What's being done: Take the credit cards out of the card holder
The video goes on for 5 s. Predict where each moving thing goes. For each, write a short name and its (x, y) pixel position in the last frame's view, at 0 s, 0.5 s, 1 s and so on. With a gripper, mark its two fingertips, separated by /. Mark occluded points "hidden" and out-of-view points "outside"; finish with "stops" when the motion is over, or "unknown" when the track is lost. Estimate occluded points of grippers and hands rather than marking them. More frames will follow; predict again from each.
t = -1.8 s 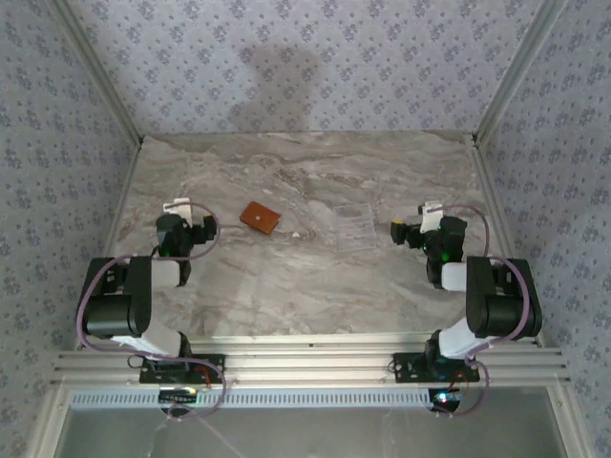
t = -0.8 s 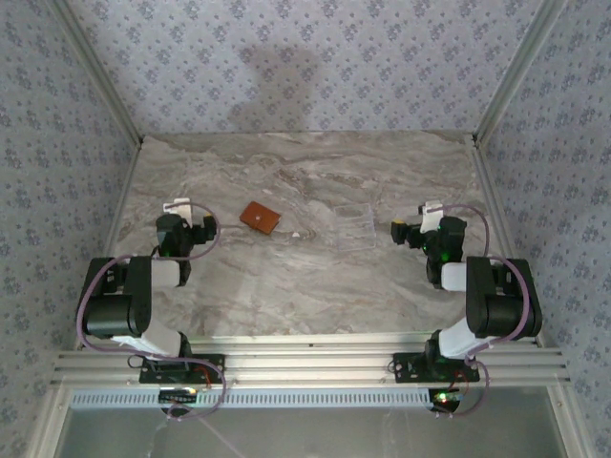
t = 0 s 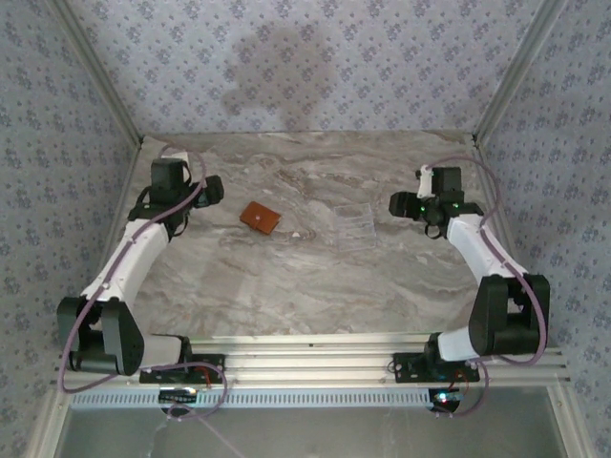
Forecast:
clear acrylic card stand: (355, 227) (355, 227) (355, 227) (355, 227) (349, 227) (323, 218) (318, 217) stops
robot's left gripper: (180, 192)/(214, 184) (186, 202)/(220, 197) (187, 213)/(221, 210) (182, 214)/(217, 212) (181, 214)/(216, 212) (174, 215)/(209, 212) (174, 215)/(210, 212) (195, 219)/(226, 206) (230, 236)/(251, 214) (240, 226)/(257, 202) (246, 217)/(265, 196)
robot's right gripper: (394, 203)/(416, 207) (373, 213)/(385, 214) (369, 204)/(376, 204) (366, 210)/(370, 210) (365, 210)/(366, 210) (335, 199)/(335, 199) (334, 201)/(338, 201) (333, 189)/(341, 190) (346, 191)/(356, 192) (352, 193)/(363, 194) (353, 192)/(365, 193)

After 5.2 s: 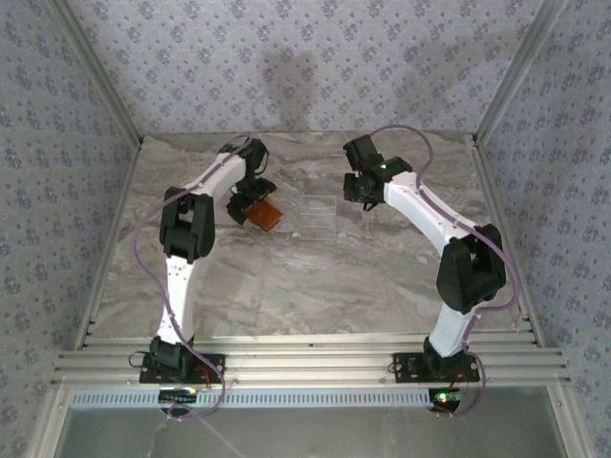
brown leather card holder: (264, 214) (262, 220) (280, 242) (299, 264) (308, 272) (308, 272) (308, 272) (307, 272) (305, 272) stops
robot's left gripper: (246, 221)/(266, 200) (246, 225)/(263, 210) (258, 246)/(280, 240) (287, 265)/(309, 265) (293, 256)/(320, 256) (287, 257)/(303, 256) (294, 266)/(304, 264) (296, 270)/(306, 268) (293, 273)/(306, 272) (290, 272)/(304, 273) (295, 271)/(300, 271)
robot's right gripper: (353, 192)/(365, 193) (354, 190)/(366, 192) (356, 200)/(368, 201) (363, 208)/(375, 208) (362, 214)/(374, 216) (330, 253)/(343, 257) (315, 263)/(326, 267) (315, 267)/(319, 269) stops

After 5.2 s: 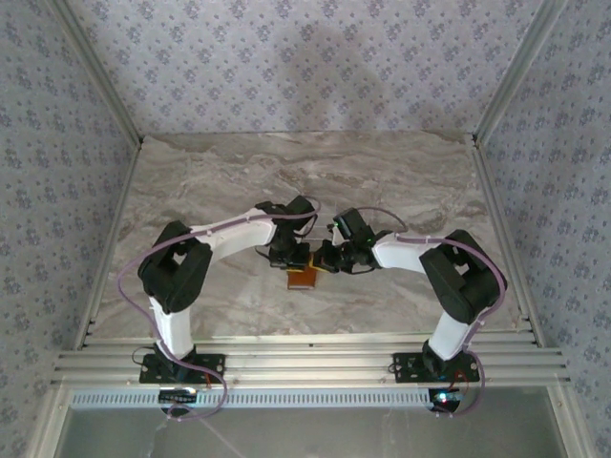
brown leather card holder: (302, 270) (309, 273) stops
robot's left gripper: (295, 269)/(297, 269) (277, 264)/(278, 264) (275, 266)/(294, 265) (291, 270)/(305, 271) (288, 264)/(289, 264) (294, 261)/(295, 261) (294, 260)/(294, 260) (287, 263)/(288, 263) (287, 262)/(288, 262) (301, 256)/(302, 256) (297, 255)/(297, 255)
robot's right gripper: (315, 265)/(315, 265) (319, 269)/(323, 270) (322, 264)/(336, 267) (335, 261)/(349, 265) (328, 263)/(345, 267) (306, 265)/(329, 271) (304, 265)/(326, 271) (318, 265)/(333, 268) (332, 272)/(337, 273) (335, 274)/(347, 276) (325, 267)/(342, 271)

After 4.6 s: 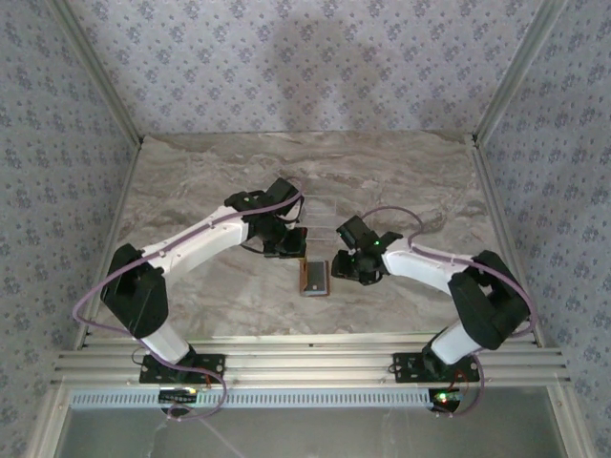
brown leather card holder: (314, 275) (310, 275) (303, 278) (300, 278) (299, 279) (300, 280) stops
robot's left gripper: (301, 256)/(302, 256) (293, 256)/(294, 256) (262, 273)/(262, 273) (248, 278)/(255, 279) (258, 262)/(269, 261) (264, 275)/(271, 274) (267, 280)/(269, 279) (269, 279)/(271, 279) (261, 268)/(269, 267) (284, 252)/(287, 252) (291, 273)/(292, 273)
robot's right gripper: (338, 272)/(350, 275) (321, 268)/(338, 272) (318, 274)/(336, 277) (319, 274)/(336, 276) (312, 267)/(332, 269) (301, 270)/(326, 271) (300, 271)/(328, 270) (311, 278)/(333, 277) (312, 277)/(334, 277) (316, 273)/(338, 275) (316, 270)/(329, 272)

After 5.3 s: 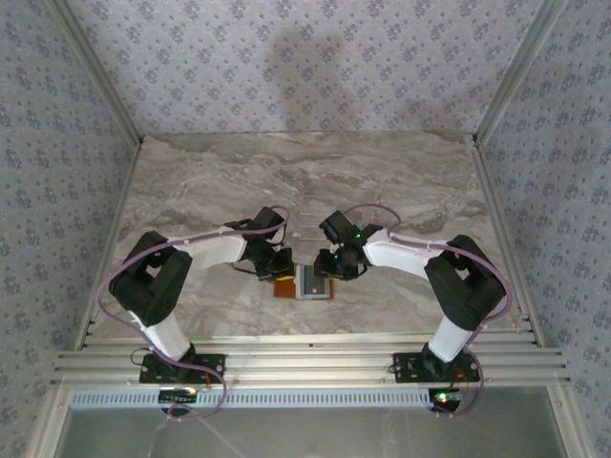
robot's left gripper: (291, 276)/(292, 276) (298, 275)/(302, 273) (300, 277)/(305, 274) (300, 277)/(305, 276) (293, 278)/(296, 277) (295, 278)/(301, 276) (296, 278)/(300, 275) (299, 273)/(303, 270) stops

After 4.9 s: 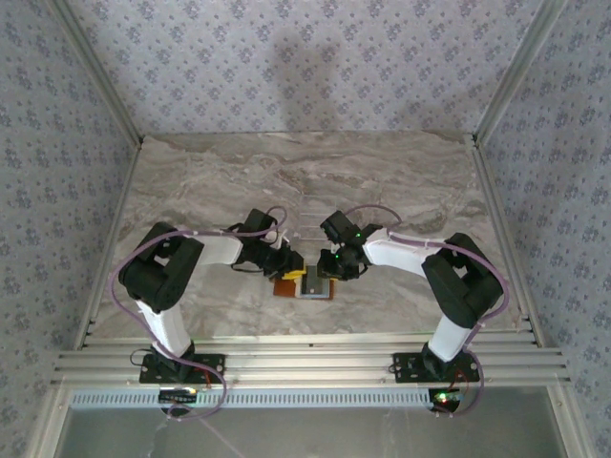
black credit card: (312, 281) (312, 281) (312, 281) (306, 281) (306, 281) (306, 281) (306, 281) (305, 281) (302, 278) (299, 276) (288, 270)
robot's left gripper: (302, 275)/(306, 272) (301, 276)/(306, 274) (303, 276)/(305, 276) (296, 277)/(297, 277) (295, 279)/(299, 277) (297, 281)/(301, 278) (297, 281)/(300, 279) (294, 280)/(294, 280) (291, 275)/(293, 274) (295, 276)/(297, 275) (287, 270)/(287, 270)

